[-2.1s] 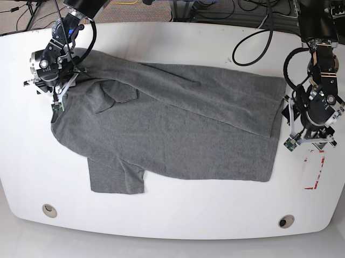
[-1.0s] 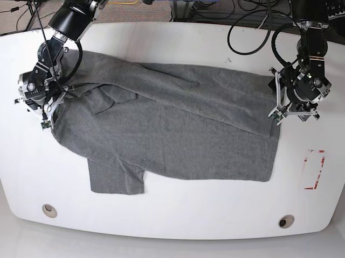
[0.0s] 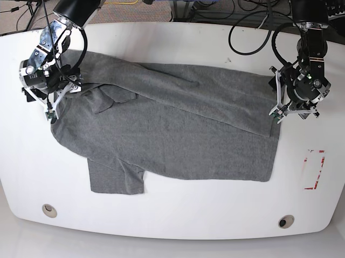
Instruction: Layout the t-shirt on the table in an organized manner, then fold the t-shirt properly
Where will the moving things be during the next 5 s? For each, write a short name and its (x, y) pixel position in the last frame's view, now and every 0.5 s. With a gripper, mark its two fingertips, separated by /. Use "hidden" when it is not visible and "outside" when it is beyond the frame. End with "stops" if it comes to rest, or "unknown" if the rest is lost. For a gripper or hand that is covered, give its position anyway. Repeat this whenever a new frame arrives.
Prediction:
robot's left gripper: (288, 107)/(275, 93) (288, 107)/(275, 93) (288, 107)/(275, 93) (288, 107)/(274, 93) (287, 102)/(273, 88) (273, 97)/(270, 94) (267, 92)/(266, 92) (266, 93)/(266, 93) (267, 91)/(267, 91) stops
robot's right gripper: (74, 92)/(49, 95) (83, 90)/(65, 92) (70, 93)/(67, 93) (64, 105)/(60, 105) (73, 97)/(55, 100) (76, 95)/(58, 98) (75, 96)/(57, 99) (77, 91)/(63, 93) (69, 94)/(67, 95) (59, 109)/(57, 109) (69, 97)/(48, 100)

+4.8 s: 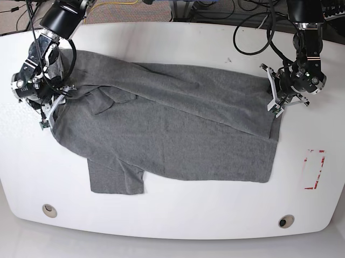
robot's right gripper: (63, 103)/(52, 105) (79, 93)/(59, 96) (72, 93)/(68, 94) (69, 94)/(69, 94) (59, 110)/(59, 110) (63, 107)/(51, 109) (83, 97)/(61, 101) (88, 96)/(67, 98) (78, 97)/(78, 97) (69, 109)/(69, 109) (73, 120)/(73, 120)

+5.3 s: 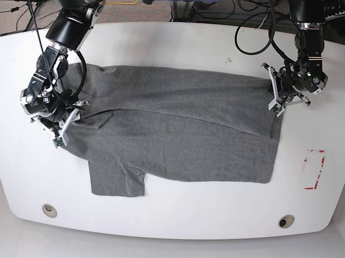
grey t-shirt: (165, 127) (165, 127) (165, 127) (166, 126) (166, 121) (168, 112) (171, 102) (175, 92) (176, 88) stops
robot's left gripper: (270, 89)/(270, 89) (270, 89)/(270, 89) (271, 89)/(270, 89) (272, 89)/(272, 88) (277, 87)/(277, 86) (283, 72)/(283, 71) (290, 54)/(290, 53) (300, 58)/(290, 50) (310, 74)/(296, 64) (323, 86)/(309, 77) (324, 94)/(310, 85)
robot's right gripper: (78, 121)/(66, 124) (64, 102)/(42, 105) (65, 83)/(45, 84) (63, 81)/(61, 81) (61, 78)/(60, 78) (59, 60)/(58, 60) (57, 49)/(56, 49) (63, 48)/(42, 51) (57, 59)/(33, 63) (57, 60)/(32, 64) (70, 66)/(47, 71)

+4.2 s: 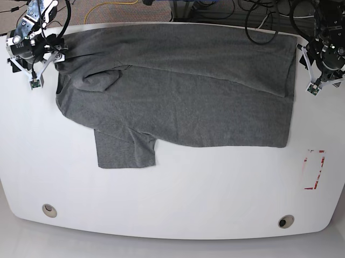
robot's left gripper: (321, 79)/(307, 70) (324, 92)/(310, 83) (323, 94)/(309, 85) (324, 97)/(310, 88) (314, 133)/(300, 125) (307, 159)/(292, 153) (303, 158)/(288, 153) (301, 152)/(287, 147) (295, 151)/(281, 147) (289, 151)/(273, 149) (289, 147)/(273, 146)
robot's right gripper: (56, 62)/(32, 65) (60, 68)/(36, 72) (67, 56)/(46, 61) (67, 74)/(45, 78) (73, 112)/(52, 113) (90, 142)/(72, 141) (114, 147)/(97, 146) (125, 150)/(108, 151) (118, 148)/(117, 148) (114, 148)/(114, 148) (114, 147)/(114, 147)

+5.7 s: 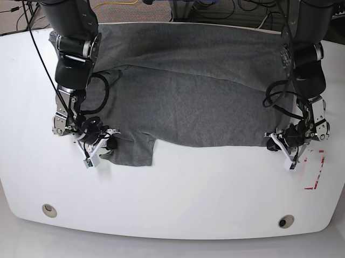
grey t-shirt: (176, 88) (174, 90) (173, 91) (173, 89) (175, 80) (175, 70) (174, 66) stops
robot's left gripper: (269, 146)/(268, 146) (270, 146)/(270, 145) (277, 151)/(276, 151) (281, 150)/(280, 150) (285, 136)/(284, 135) (285, 113)/(284, 112) (282, 94)/(281, 94) (282, 90)/(281, 90) (289, 89)/(275, 80) (289, 98)/(274, 88) (283, 105)/(268, 96)
robot's right gripper: (114, 148)/(114, 148) (106, 161)/(106, 161) (98, 164)/(97, 164) (87, 152)/(86, 152) (88, 124)/(87, 124) (81, 104)/(80, 104) (83, 85)/(83, 85) (85, 79)/(84, 79) (94, 71)/(75, 78) (71, 83)/(53, 86) (70, 105)/(51, 107)

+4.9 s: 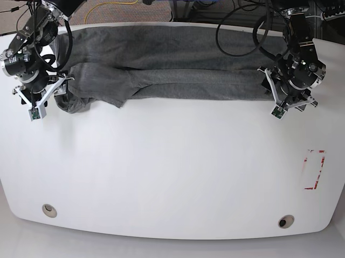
grey t-shirt: (174, 64) (174, 64) (174, 64) (174, 64) (174, 65) (173, 76) (172, 90) (170, 95) stops
robot's left gripper: (283, 105)/(268, 96) (283, 104)/(268, 94) (280, 93)/(266, 84) (281, 91)/(267, 82) (282, 93)/(268, 84) (275, 90)/(265, 84) (272, 105)/(262, 100) (271, 108)/(262, 103) stops
robot's right gripper: (65, 102)/(46, 104) (92, 98)/(78, 98) (81, 86)/(76, 87) (69, 80)/(65, 81) (89, 87)/(85, 88) (95, 81)/(91, 82) (91, 108)/(87, 108) (83, 121)/(72, 124) (88, 140)/(67, 143) (84, 143)/(71, 144) (75, 135)/(74, 135)

